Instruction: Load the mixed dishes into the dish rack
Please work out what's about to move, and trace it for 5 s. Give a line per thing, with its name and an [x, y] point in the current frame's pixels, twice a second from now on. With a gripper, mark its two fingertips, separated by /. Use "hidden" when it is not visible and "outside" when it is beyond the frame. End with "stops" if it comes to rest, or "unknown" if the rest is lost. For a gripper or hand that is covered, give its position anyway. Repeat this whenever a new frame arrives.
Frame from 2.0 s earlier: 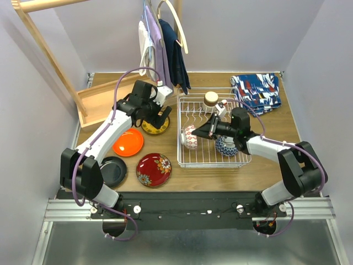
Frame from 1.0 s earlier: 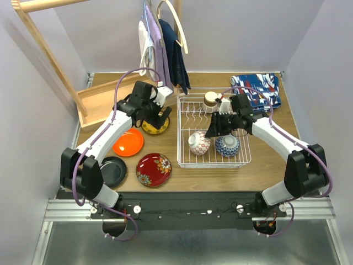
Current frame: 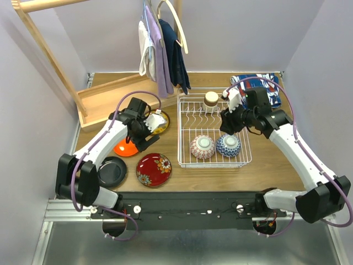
red floral plate: [154, 169] [154, 169] [155, 171] [156, 172] [152, 171] [164, 148] [180, 130] [191, 125] [202, 120] [227, 105] [238, 103]
robot's left gripper: [136, 135]/[145, 149] [143, 141]/[148, 150] [147, 147]/[151, 154] [152, 157]/[153, 159] [147, 158]/[147, 158] [156, 134]/[156, 134] [179, 115]/[179, 115] [185, 115]/[185, 115] [179, 101]/[184, 110] [165, 132]/[165, 132] [169, 138]/[169, 138]
robot's right gripper: [220, 129]/[226, 123] [220, 132]/[227, 126] [221, 135]/[228, 129] [221, 136]/[228, 130] [217, 132]/[223, 125] [201, 121]/[205, 112] [197, 121]/[199, 112] [198, 123]/[200, 119] [207, 115]/[207, 115] [238, 99]/[238, 99] [247, 99]/[247, 99]

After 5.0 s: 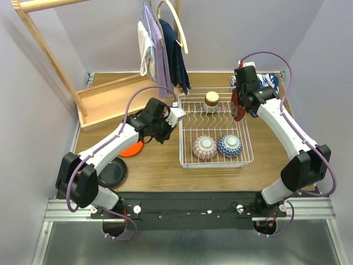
red floral plate: [238, 103] [233, 108] [228, 115] stops
orange plate: [127, 142] [127, 142] [127, 142] [127, 142] [127, 142] [127, 142] [131, 138] [136, 131] [159, 126] [173, 122] [178, 119]
robot's left gripper: [169, 138]/[169, 138] [167, 140]/[167, 141] [149, 144]/[158, 152] [113, 136]/[126, 145] [105, 138]/[117, 141] [110, 137]/[118, 137] [118, 138]/[118, 138] [125, 121]/[125, 121] [150, 111]/[150, 111] [165, 107]/[165, 107] [170, 101]/[172, 104]
robot's right gripper: [247, 99]/[247, 99] [240, 103]/[240, 103] [229, 107]/[240, 106] [232, 101]/[247, 100] [219, 108]/[234, 105] [219, 108]/[235, 104] [218, 109]/[233, 104] [205, 117]/[212, 109] [193, 110]/[196, 101] [189, 112]/[191, 104] [189, 110]/[189, 110]

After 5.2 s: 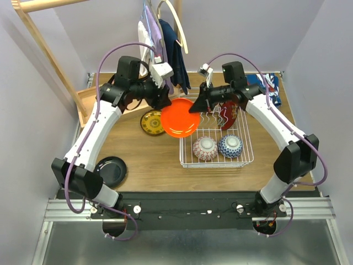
orange plate: [180, 118] [205, 107] [229, 102] [226, 111] [222, 115] stops
black plate: [110, 172] [110, 172] [110, 172] [110, 172] [110, 172] [110, 172] [120, 162] [135, 148] [150, 135] [162, 125] [175, 118]
robot's left gripper: [164, 92]/[171, 102] [139, 100]/[153, 112] [139, 105]/[154, 116] [137, 111]/[152, 122] [113, 137]/[124, 147] [106, 147]/[113, 157] [110, 158]/[112, 162] [113, 146]/[113, 146] [143, 121]/[143, 121] [156, 110]/[156, 110] [160, 101]/[162, 106]
robot's right gripper: [190, 110]/[190, 110] [218, 101]/[218, 101] [240, 100]/[240, 100] [235, 108]/[235, 108] [221, 113]/[235, 110] [209, 112]/[223, 107] [208, 112]/[222, 106] [204, 115]/[217, 108] [189, 116]/[194, 106] [173, 119]/[176, 109] [175, 112]/[175, 112]

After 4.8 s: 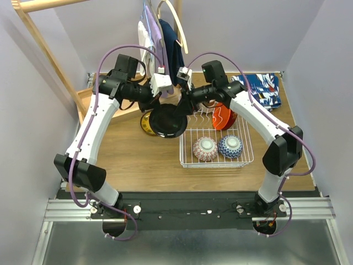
black plate: [168, 121] [185, 114] [218, 101] [221, 106] [220, 110] [216, 115] stops
yellow patterned plate: [155, 122] [155, 122] [155, 122] [155, 122] [155, 122] [155, 122] [155, 122] [158, 126] [159, 142] [163, 136] [171, 126]
robot's left gripper: [161, 106]/[161, 106] [142, 93]/[154, 107] [140, 99]/[152, 111] [138, 112]/[150, 124] [136, 123]/[149, 134] [134, 128]/[147, 127] [139, 126]/[145, 122] [145, 127]/[145, 127] [146, 135]/[146, 135] [151, 126]/[151, 126] [158, 116]/[158, 116]
robot's right gripper: [173, 115]/[174, 112] [193, 108]/[193, 108] [226, 98]/[226, 98] [229, 102]/[229, 102] [226, 109]/[229, 109] [220, 106]/[234, 104] [222, 103]/[237, 100] [208, 111]/[222, 105] [189, 119]/[195, 110] [184, 128]/[184, 118] [180, 122]/[180, 121]

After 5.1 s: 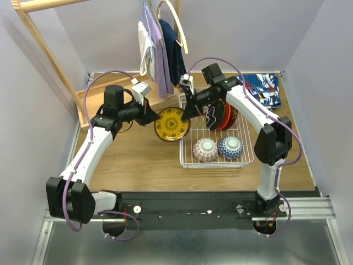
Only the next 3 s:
yellow patterned plate: [172, 124] [185, 111] [211, 98] [218, 104] [214, 112] [210, 115] [210, 115]
robot's left gripper: [159, 115]/[159, 115] [126, 99]/[139, 102] [124, 102]/[137, 104] [124, 108]/[137, 110] [121, 111]/[134, 112] [120, 113]/[138, 113] [129, 115]/[146, 117]
robot's right gripper: [181, 119]/[181, 119] [197, 109]/[197, 109] [222, 100]/[222, 100] [229, 105]/[229, 105] [218, 115]/[225, 115] [223, 101]/[242, 104] [250, 114]/[270, 119]

